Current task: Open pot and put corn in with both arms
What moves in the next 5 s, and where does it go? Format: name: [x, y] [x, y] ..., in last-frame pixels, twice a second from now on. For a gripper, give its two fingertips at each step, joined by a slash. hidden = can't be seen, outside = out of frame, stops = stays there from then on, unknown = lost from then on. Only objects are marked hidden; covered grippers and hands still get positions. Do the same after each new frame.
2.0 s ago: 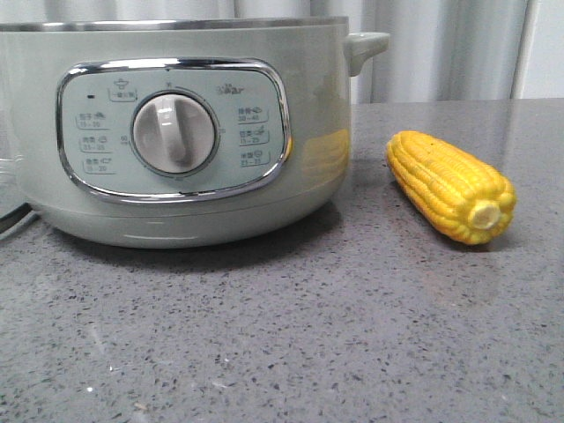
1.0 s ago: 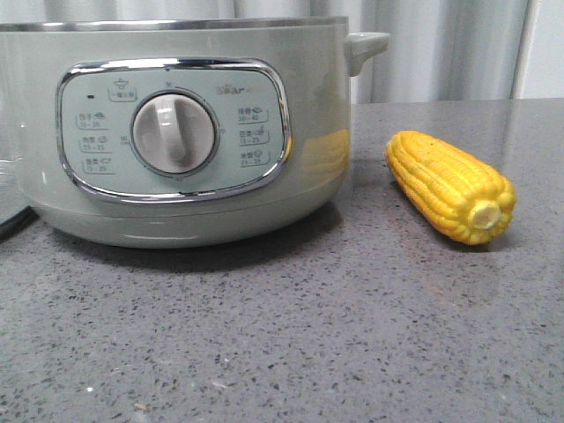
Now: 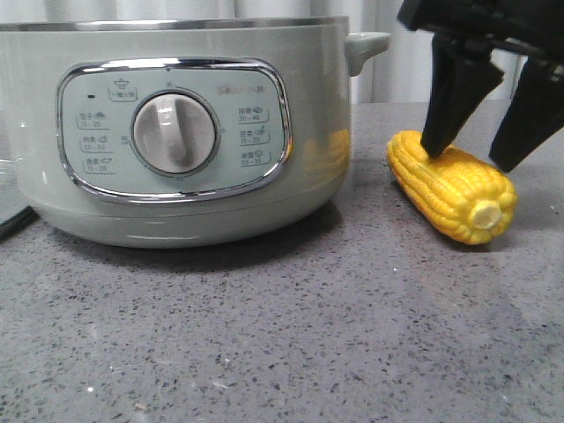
yellow corn cob: [450, 186] [447, 186] [470, 187] [542, 56] hidden [234, 1] hidden hidden hidden hidden hidden
right gripper: [431, 155]/[501, 169] [421, 178]/[489, 177] [450, 180]/[506, 175] [546, 54]/[562, 51] outside outside outside outside outside outside outside

